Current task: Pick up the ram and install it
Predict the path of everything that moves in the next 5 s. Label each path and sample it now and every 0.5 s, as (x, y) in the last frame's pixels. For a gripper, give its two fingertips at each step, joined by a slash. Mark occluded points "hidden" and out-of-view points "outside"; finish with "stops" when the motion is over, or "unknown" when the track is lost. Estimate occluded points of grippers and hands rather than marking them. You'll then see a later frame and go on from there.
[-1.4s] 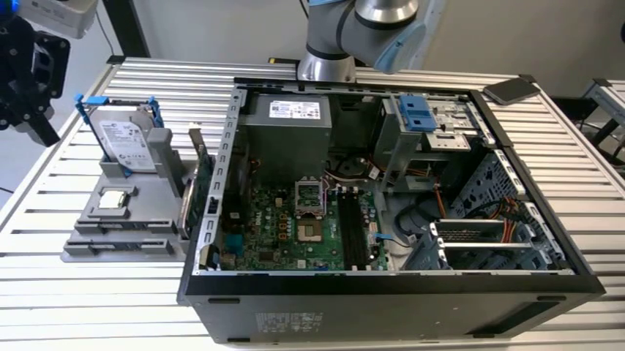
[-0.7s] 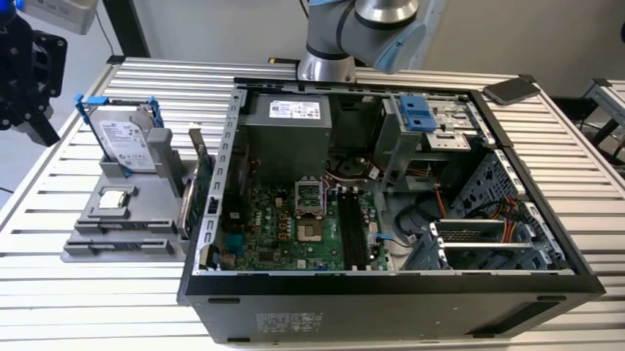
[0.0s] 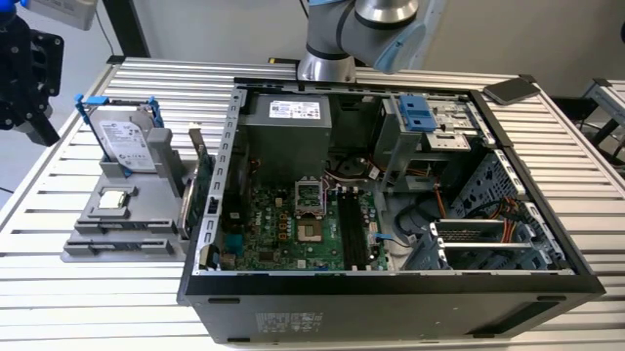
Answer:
gripper: (47, 139)/(47, 139) (47, 139)/(47, 139) (47, 139)/(47, 139) (49, 141)/(49, 141) (51, 142)/(51, 142) (51, 142)/(51, 142) (51, 142)/(51, 142) (51, 142)/(51, 142) (51, 142)/(51, 142) (67, 107)/(18, 163) (67, 107)/(18, 163)

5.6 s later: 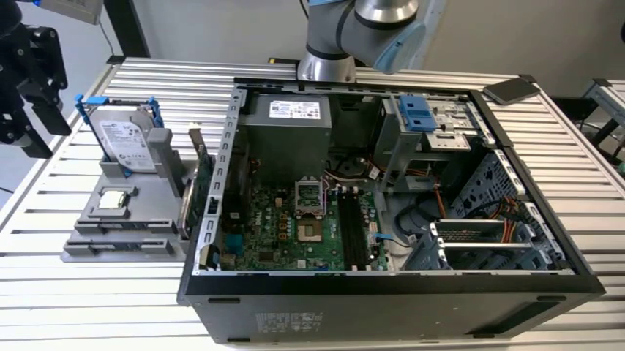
gripper: (68, 108)/(19, 164) (69, 111)/(21, 167) (70, 113)/(23, 169) (72, 115)/(25, 171) (73, 118)/(26, 174) (74, 120)/(28, 176) (77, 125)/(32, 181) (80, 130)/(38, 186) (84, 139)/(50, 195) stops

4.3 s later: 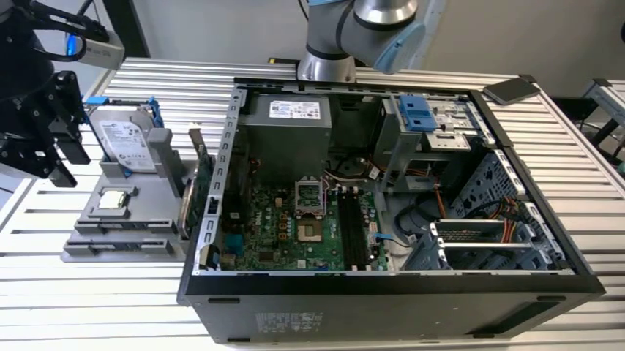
gripper: (84, 139)/(50, 195) (85, 140)/(51, 196) (87, 143)/(53, 199) (89, 147)/(57, 202) (91, 150)/(60, 205) (92, 151)/(61, 206) (92, 152)/(61, 207) (93, 153)/(62, 208) (94, 154)/(64, 209) stops

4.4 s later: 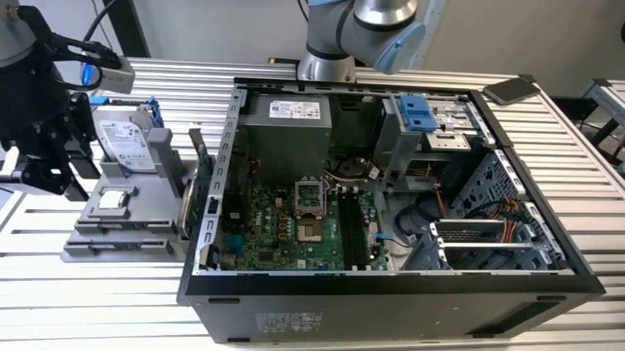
gripper: (94, 155)/(65, 210) (95, 157)/(66, 212) (96, 158)/(67, 213) (97, 160)/(68, 215) (98, 162)/(70, 216) (101, 165)/(73, 219) (103, 169)/(76, 223) (106, 173)/(79, 227) stops

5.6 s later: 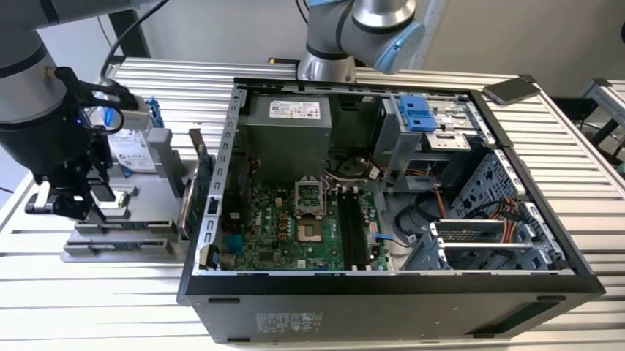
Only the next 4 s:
gripper: (110, 180)/(85, 233) (111, 182)/(87, 235) (112, 183)/(88, 236) (113, 185)/(90, 238) (115, 187)/(91, 239) (117, 190)/(94, 243) (117, 191)/(95, 244) (117, 196)/(95, 249) (116, 199)/(96, 252)

